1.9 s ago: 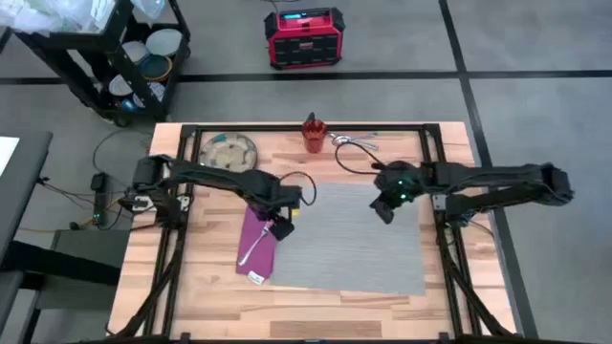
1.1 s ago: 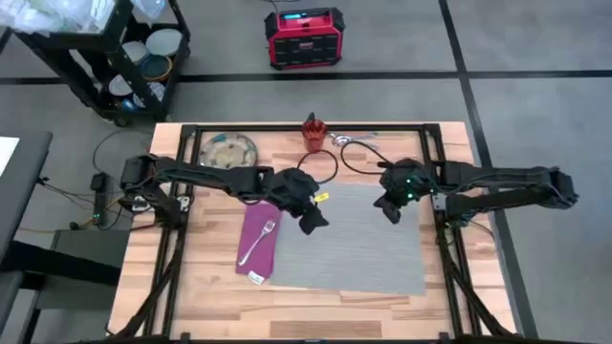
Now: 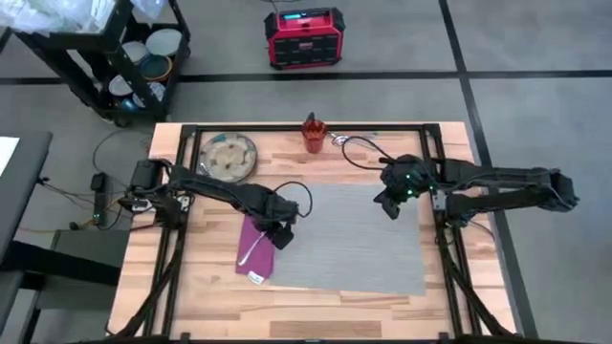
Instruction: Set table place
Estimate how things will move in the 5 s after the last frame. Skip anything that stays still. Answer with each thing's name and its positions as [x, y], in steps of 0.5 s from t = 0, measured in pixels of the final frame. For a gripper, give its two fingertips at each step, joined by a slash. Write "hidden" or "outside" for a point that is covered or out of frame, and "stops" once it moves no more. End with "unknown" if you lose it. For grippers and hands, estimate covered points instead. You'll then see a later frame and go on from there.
left gripper: [277, 232]/[268, 227] [268, 240]/[255, 233] [263, 240]/[254, 235] [261, 238]/[256, 235] [262, 239]/[257, 236] [264, 239]/[259, 236] [265, 239]/[261, 236] [267, 238]/[262, 235] [269, 238]/[265, 235] stops

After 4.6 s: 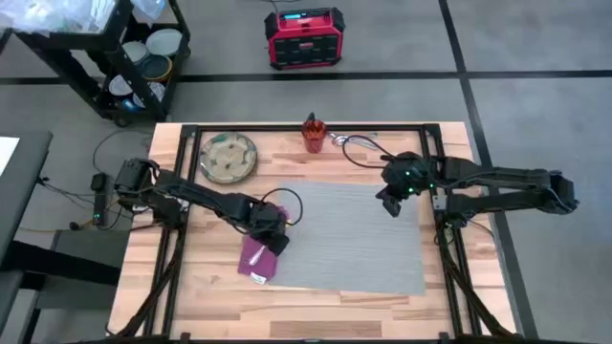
silver fork: [266, 242] [264, 240] [262, 239] [261, 238] [261, 238] [259, 240] [237, 245] [239, 250] stops
purple napkin: [263, 242] [263, 242] [262, 242] [262, 242] [262, 242] [260, 244] [238, 249] [239, 254] stops
left gripper: [273, 237]/[268, 234] [272, 235]/[267, 233] [272, 233]/[267, 231] [272, 231]/[267, 229] [273, 228]/[268, 226] [268, 230]/[263, 228] [249, 237]/[244, 235] [251, 237]/[246, 235] [261, 216]/[256, 212] [266, 176]/[263, 171] [269, 151]/[267, 146]
right gripper: [388, 203]/[393, 197] [389, 201]/[393, 195] [389, 200]/[394, 194] [389, 199]/[394, 193] [390, 199]/[395, 193] [390, 199]/[395, 193] [391, 195]/[396, 189] [391, 195]/[396, 189] [388, 191]/[393, 185] [377, 174]/[382, 167] [368, 161]/[373, 152]

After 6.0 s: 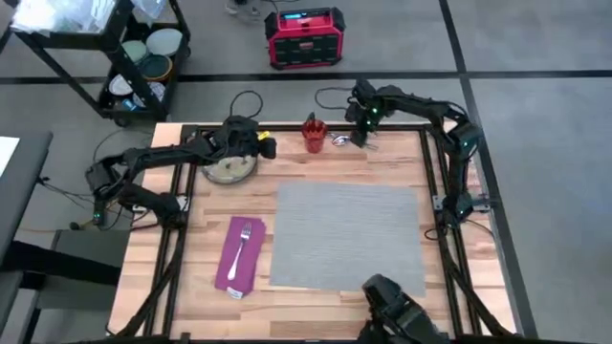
gray placemat: [347, 238] [347, 238] [347, 238] [346, 240] [346, 244] [346, 245] [346, 245] [346, 245] [345, 245] [341, 246] [340, 249]
silver spoon: [351, 142] [352, 144] [355, 150] [362, 164] [369, 174] [363, 204] [357, 217] [353, 224] [348, 229] [344, 229] [343, 231]
silver table knife: [352, 137] [353, 138] [355, 147] [358, 166] [359, 172] [360, 173] [360, 173] [360, 173] [363, 179] [373, 193] [379, 207]
left gripper: [266, 148]/[264, 142] [266, 148]/[264, 142] [266, 148]/[264, 142] [266, 148]/[264, 142] [266, 148]/[264, 142] [266, 148]/[264, 142] [275, 163]/[272, 159] [286, 181]/[281, 179] [293, 191]/[287, 190] stops
right gripper: [354, 146]/[357, 134] [354, 146]/[356, 137] [354, 151]/[357, 145] [358, 165]/[362, 161] [366, 173]/[369, 170] [361, 205]/[365, 202] [359, 201]/[364, 196] [359, 186]/[365, 180] [362, 182]/[368, 176] [371, 194]/[376, 191] [376, 208]/[381, 205]

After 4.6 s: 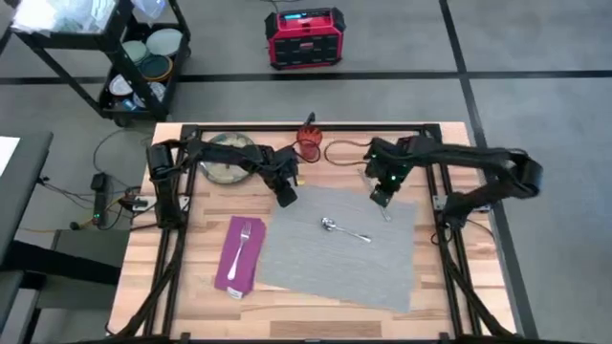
gray placemat: [340, 247] [340, 250] [340, 254] [339, 255] [338, 256] [344, 267] [348, 269] [348, 266] [338, 252] [336, 239] [336, 239]
silver spoon: [343, 229] [343, 232] [343, 234] [343, 235] [344, 239] [350, 245] [365, 244] [369, 238] [364, 230] [359, 217] [359, 217]
silver table knife: [375, 196] [380, 210] [385, 225] [386, 230] [388, 233] [390, 235] [394, 243] [393, 240] [387, 226] [383, 222] [382, 221]
left gripper: [294, 188]/[289, 187] [295, 188]/[290, 187] [296, 187]/[291, 186] [297, 187]/[293, 186] [295, 222]/[291, 221] [313, 252]/[308, 251] [318, 250]/[313, 249] [327, 247]/[322, 247] [336, 252]/[331, 250] [338, 248]/[334, 248] [343, 245]/[339, 245]
right gripper: [373, 197]/[378, 194] [377, 211]/[382, 208] [382, 225]/[386, 221] [387, 233]/[392, 229] [398, 241]/[402, 237] [400, 241]/[404, 237] [400, 248]/[404, 244] [396, 245]/[400, 241] [389, 229]/[393, 226] [385, 226]/[389, 222] [383, 224]/[387, 220]

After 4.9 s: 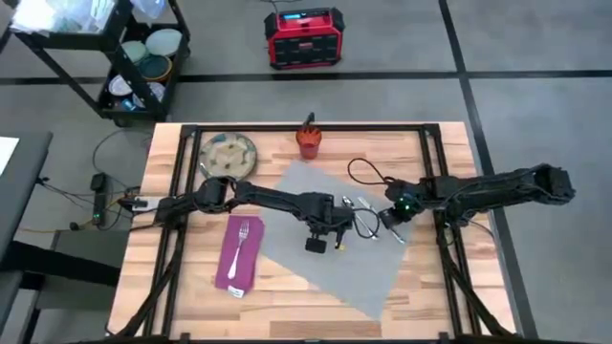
gray placemat: [336, 239] [336, 239] [336, 240] [339, 235] [343, 235] [347, 235] [349, 237] stops
silver spoon: [359, 217] [359, 217] [359, 221] [363, 212] [365, 212] [368, 214] [375, 222] [398, 242] [403, 243] [404, 243] [388, 258]
silver table knife: [382, 221] [382, 221] [383, 225] [385, 215] [389, 216] [394, 217] [398, 218] [400, 220] [400, 220] [401, 220] [388, 229]
left gripper: [339, 247]/[336, 247] [352, 241]/[348, 240] [343, 223]/[339, 222] [347, 205]/[343, 205] [344, 211]/[340, 210] [340, 219]/[337, 218] [341, 223]/[337, 222] stops
right gripper: [383, 224]/[387, 220] [383, 224]/[387, 220] [385, 228]/[390, 224] [384, 232]/[392, 225] [375, 223]/[383, 216] [365, 213]/[373, 206] [367, 217]/[373, 212] [390, 236]/[395, 232] [394, 237]/[399, 233] [394, 236]/[399, 232] [385, 239]/[390, 236]

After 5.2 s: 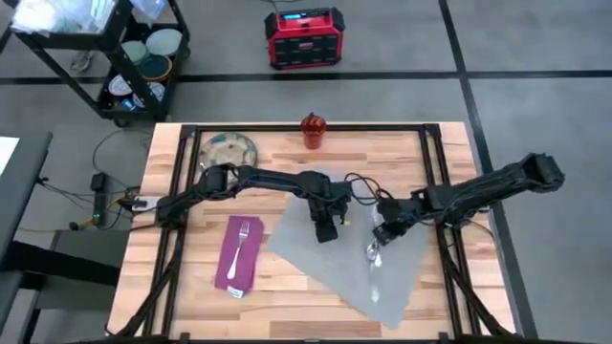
gray placemat: [351, 243] [353, 244] [353, 244] [353, 244] [353, 244] [353, 244] [353, 244] [351, 243] [342, 240] [328, 228] [327, 227]
silver spoon: [373, 270] [370, 278] [370, 278] [370, 279] [369, 279] [369, 280] [385, 271] [396, 263] [392, 252] [371, 246] [369, 246]
silver table knife: [377, 237] [385, 239] [385, 239] [385, 239] [385, 240] [384, 240] [383, 240] [381, 240] [375, 238] [357, 230] [357, 228]
left gripper: [344, 224]/[340, 223] [344, 224]/[340, 223] [344, 224]/[340, 223] [344, 224]/[340, 223] [344, 224]/[340, 223] [343, 224]/[339, 223] [343, 224]/[339, 223] [342, 223]/[339, 222] [338, 221]/[335, 220] [329, 213]/[326, 213] [328, 212]/[324, 212]
right gripper: [377, 243]/[382, 240] [382, 239]/[388, 238] [382, 239]/[388, 238] [378, 248]/[385, 247] [374, 257]/[381, 256] [369, 266]/[378, 266] [385, 261]/[391, 261] [396, 255]/[401, 255] [392, 245]/[399, 246] [394, 256]/[401, 258] [390, 257]/[398, 259]

